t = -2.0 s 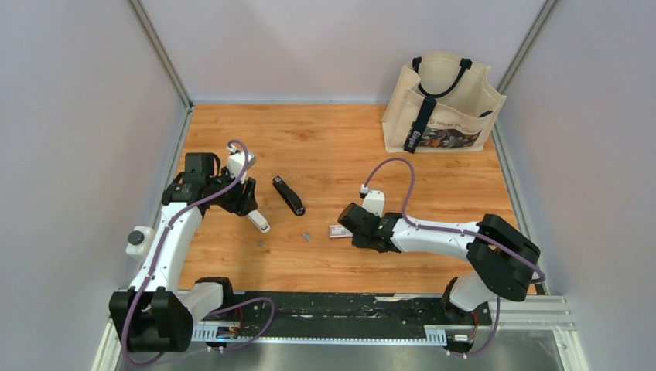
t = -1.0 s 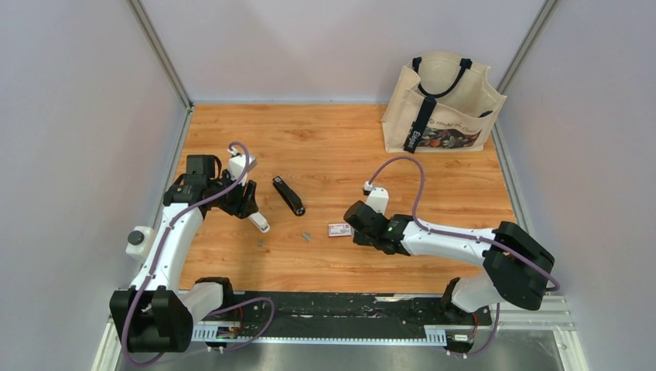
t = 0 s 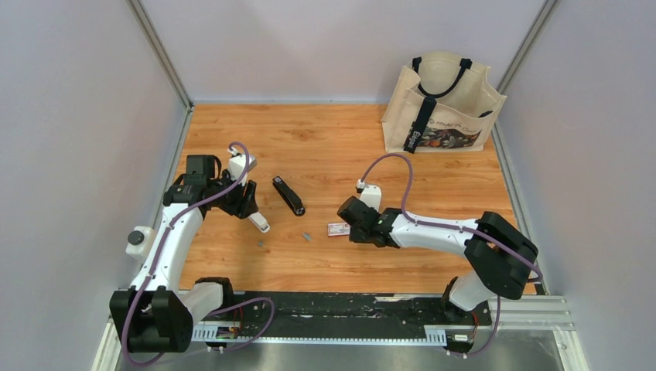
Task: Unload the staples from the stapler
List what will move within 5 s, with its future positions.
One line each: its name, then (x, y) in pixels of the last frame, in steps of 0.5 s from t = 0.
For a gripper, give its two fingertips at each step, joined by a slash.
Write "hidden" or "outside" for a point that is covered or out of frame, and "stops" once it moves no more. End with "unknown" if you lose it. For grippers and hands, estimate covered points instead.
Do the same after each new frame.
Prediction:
robot's right gripper: (356, 233)/(356, 233) (355, 232)/(355, 232) (351, 231)/(352, 231) (348, 223)/(356, 223) stops

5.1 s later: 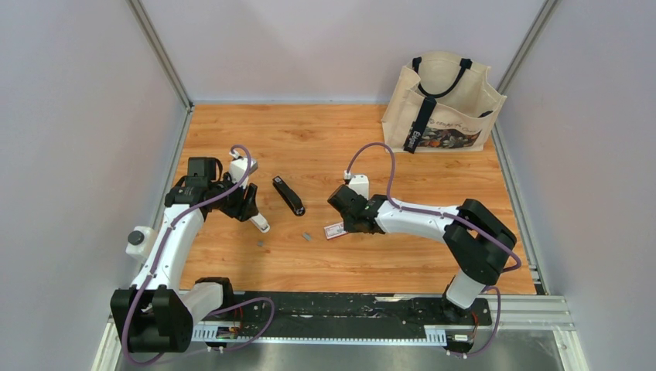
robot's left gripper: (246, 205)/(258, 212) (246, 205)/(258, 212) (246, 205)/(258, 212) (247, 205)/(258, 212) (274, 190)/(284, 200) (318, 184)/(325, 194) (332, 198)/(337, 208) (338, 204)/(342, 214) stops
robot's right gripper: (352, 224)/(354, 224) (349, 226)/(350, 225) (347, 226)/(349, 225) (353, 228)/(353, 228) (352, 233)/(352, 233) (356, 239)/(356, 239) (353, 235)/(353, 235) stops

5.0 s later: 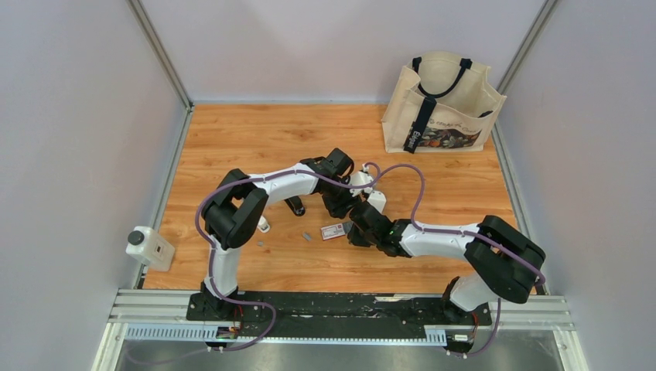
robot's left gripper: (340, 209)/(344, 219) (340, 209)/(344, 219) (340, 209)/(344, 219) (340, 211)/(344, 222) (321, 194)/(327, 205) (299, 232)/(298, 246) (310, 234)/(304, 248) (313, 232)/(305, 246) (316, 228)/(308, 242) (319, 228)/(312, 242) (319, 227)/(314, 241)
robot's right gripper: (349, 235)/(349, 235) (348, 234)/(348, 234) (348, 235)/(348, 235) (350, 236)/(350, 236) (337, 223)/(343, 222) (351, 219)/(366, 218) (365, 217)/(380, 218) stops

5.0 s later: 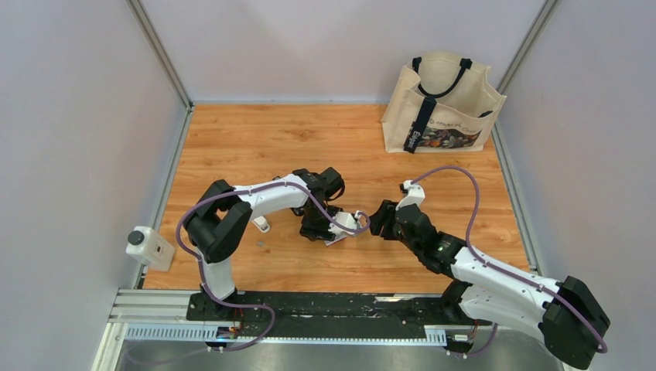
small gray staple strip: hidden hidden hidden hidden (326, 184) (333, 163) stops
robot's left gripper: (319, 227)/(314, 241) (317, 229)/(313, 241) (316, 230)/(315, 234) (313, 232)/(313, 234) (329, 174)/(330, 176) (338, 143)/(337, 143) (332, 153)/(331, 153) stops
robot's right gripper: (368, 219)/(381, 220) (369, 219)/(381, 220) (371, 218)/(381, 219) (373, 217)/(384, 218) (371, 200)/(385, 199) (348, 169)/(357, 164) (338, 160)/(347, 155) (331, 162)/(337, 158) (330, 160)/(333, 158) (328, 162)/(333, 159) (328, 166)/(333, 163)

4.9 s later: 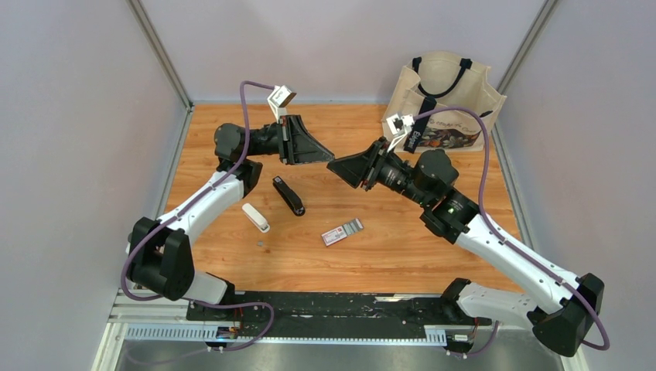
small gray staple strip: (332, 163) (332, 163) (334, 164) (334, 164) (336, 169) (345, 196) hidden hidden hidden hidden hidden
robot's left gripper: (334, 155)/(333, 155) (333, 155)/(333, 156) (335, 158)/(335, 158) (335, 158)/(335, 158) (338, 160)/(333, 165) (322, 141)/(330, 151) (288, 195)/(299, 207) (286, 199)/(296, 212) stops
robot's right gripper: (328, 164)/(333, 161) (329, 167)/(333, 165) (330, 167)/(333, 165) (330, 166)/(332, 165) (332, 167)/(334, 166) (343, 201)/(345, 200) (353, 229)/(356, 228) stops

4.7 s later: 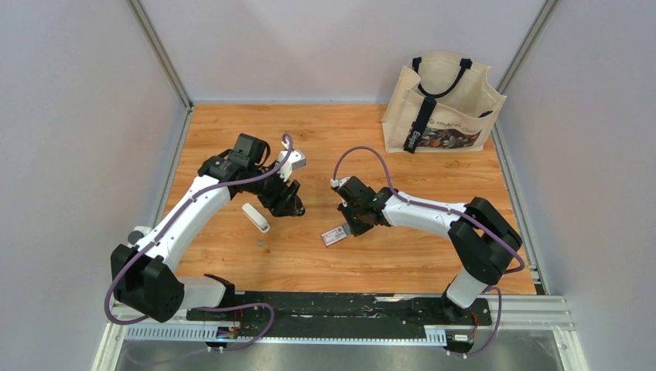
robot's left gripper: (286, 200)/(296, 213) (287, 200)/(297, 213) (287, 202)/(297, 214) (287, 203)/(297, 216) (288, 203)/(297, 216) (288, 204)/(297, 217) (297, 199)/(306, 211) (301, 199)/(309, 211) (300, 203)/(308, 215) (300, 207)/(308, 219) (299, 209)/(307, 220)

